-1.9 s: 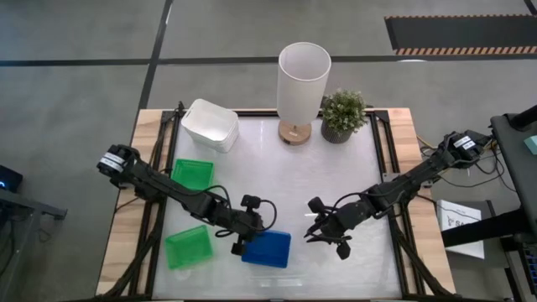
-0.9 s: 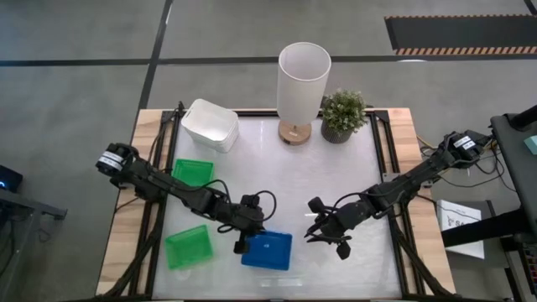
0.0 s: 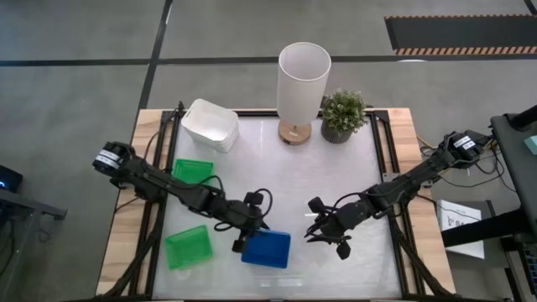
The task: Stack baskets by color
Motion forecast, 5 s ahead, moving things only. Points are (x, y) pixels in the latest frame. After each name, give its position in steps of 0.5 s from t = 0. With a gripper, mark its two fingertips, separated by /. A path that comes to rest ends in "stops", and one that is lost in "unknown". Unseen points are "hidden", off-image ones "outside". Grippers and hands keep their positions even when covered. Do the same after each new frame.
green plastic basket: (189, 247) (189, 247) (189, 247) (189, 247) (189, 247) (189, 247) (187, 248) (192, 242) (189, 208) (188, 186) (188, 169)
robot's left gripper: (269, 230)/(268, 234) (267, 233)/(267, 234) (251, 221)/(251, 221) (207, 212)/(207, 212) (188, 230)/(188, 233) (184, 226)/(184, 234) (186, 233)/(186, 233) (196, 235)/(196, 235) (194, 191)/(194, 191) (187, 161)/(187, 161) (192, 155)/(192, 155)

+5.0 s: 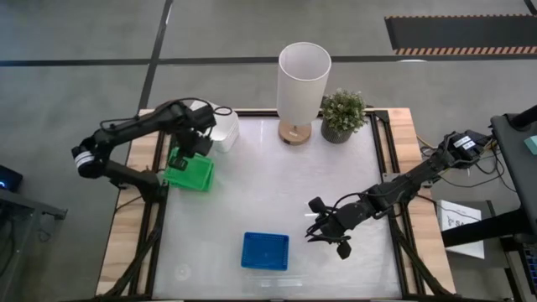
blue plastic basket: (265, 251) (265, 251) (265, 251) (265, 251) (265, 251) (265, 251) (265, 251) (265, 251) (265, 251) (265, 251) (264, 231)
robot's left gripper: (192, 155)/(192, 155) (195, 154)/(195, 155) (199, 151)/(197, 155) (199, 154)/(198, 158) (197, 159)/(195, 163) (198, 153)/(196, 158) (216, 158)/(217, 163) (244, 193)/(244, 195) (255, 218)/(254, 220) (264, 242)/(263, 244) (261, 221)/(261, 222)
robot's right gripper: (307, 241)/(305, 238) (307, 241)/(305, 238) (307, 241)/(305, 238) (307, 241)/(305, 238) (306, 241)/(305, 238) (306, 241)/(305, 238) (307, 241)/(305, 238) (303, 232)/(302, 230) stops

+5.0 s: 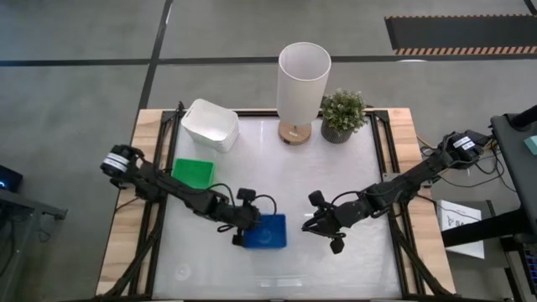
robot's left gripper: (261, 221)/(261, 222) (257, 213)/(256, 214) (235, 195)/(234, 197) (217, 176)/(217, 178) (207, 167)/(208, 169) (211, 169)/(211, 170) stops
robot's right gripper: (301, 230)/(301, 230) (303, 231)/(303, 231) (310, 204)/(310, 204) (332, 175)/(332, 175) (342, 175)/(342, 175) (339, 186)/(339, 186) stops

